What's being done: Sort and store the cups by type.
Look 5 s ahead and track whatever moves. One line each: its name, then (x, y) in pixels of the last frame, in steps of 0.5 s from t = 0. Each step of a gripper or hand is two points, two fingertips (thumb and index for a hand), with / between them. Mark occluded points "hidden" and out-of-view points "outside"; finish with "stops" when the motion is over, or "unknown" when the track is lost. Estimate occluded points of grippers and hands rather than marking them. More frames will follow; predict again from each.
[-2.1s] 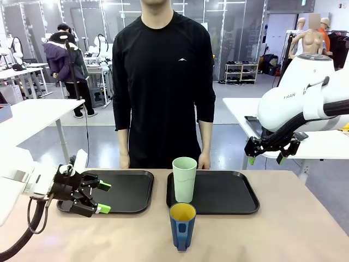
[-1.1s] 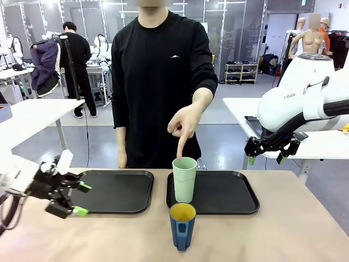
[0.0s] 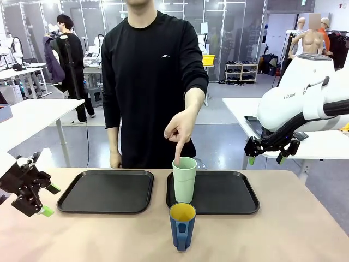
hand on the left: (119, 168)/(117, 174) (123, 170)/(120, 177) (124, 171)/(122, 178) stops
robot's right gripper: (278, 162)/(252, 162) (285, 170)/(266, 179) (293, 171)/(292, 193) (284, 175)/(288, 197) (285, 175)/(290, 197) (250, 188)/(258, 211) (218, 203)/(227, 227) (203, 207)/(212, 231) (200, 209)/(208, 233) (196, 202)/(205, 225) (197, 203)/(205, 226)

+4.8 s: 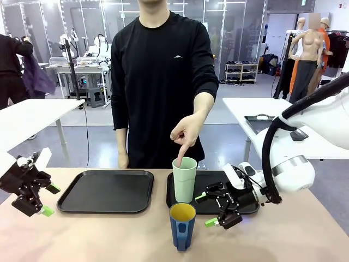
blue mug with yellow interior: (183, 225) (183, 225) (183, 225) (183, 225) (182, 225) (181, 225) (181, 226) (181, 226) (182, 226) (182, 220) (181, 215)
hand on the right: (172, 139)/(178, 166) (172, 139)/(178, 167) (173, 140)/(178, 167) (173, 140)/(178, 168) (172, 140)/(178, 168) (172, 140)/(178, 168) (173, 140)/(178, 168) (173, 140)/(178, 167) (179, 140)/(184, 153) (194, 157)/(199, 162) (201, 169)/(205, 175)
robot's right gripper: (197, 202)/(205, 225) (196, 204)/(204, 227) (188, 209)/(198, 231) (182, 212)/(193, 234) (177, 215)/(188, 237) (173, 218)/(185, 240) (170, 220)/(182, 242) (170, 227)/(179, 242) (170, 225)/(180, 243) (170, 219)/(180, 236) (172, 211)/(183, 229)

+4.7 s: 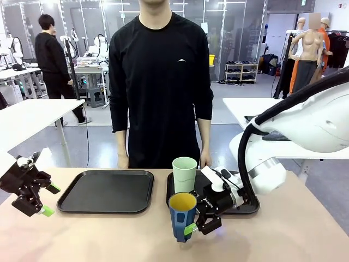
blue mug with yellow interior: (183, 216) (180, 214) (178, 213) (176, 211) (150, 205) (124, 199) (98, 194) (97, 192) (95, 190) (93, 189) (97, 184)
robot's right gripper: (171, 215)/(182, 233) (172, 209)/(182, 227) (172, 210)/(183, 228) (164, 210)/(173, 228) (124, 205)/(127, 223) (108, 192)/(105, 207) (96, 190)/(88, 204) (95, 185)/(85, 199) (96, 176)/(85, 189) (94, 184)/(83, 197) (96, 182)/(86, 194)

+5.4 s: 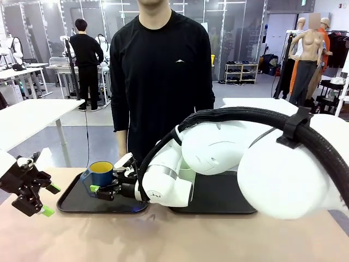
robot's right gripper: (103, 175)/(90, 186) (106, 170)/(94, 179) (100, 176)/(87, 186) (103, 180)/(90, 189) (103, 181)/(90, 190) (108, 182)/(91, 194) (109, 182)/(92, 193) (114, 184)/(97, 197) (126, 179)/(109, 192) (131, 185)/(114, 198) (130, 185)/(113, 199)

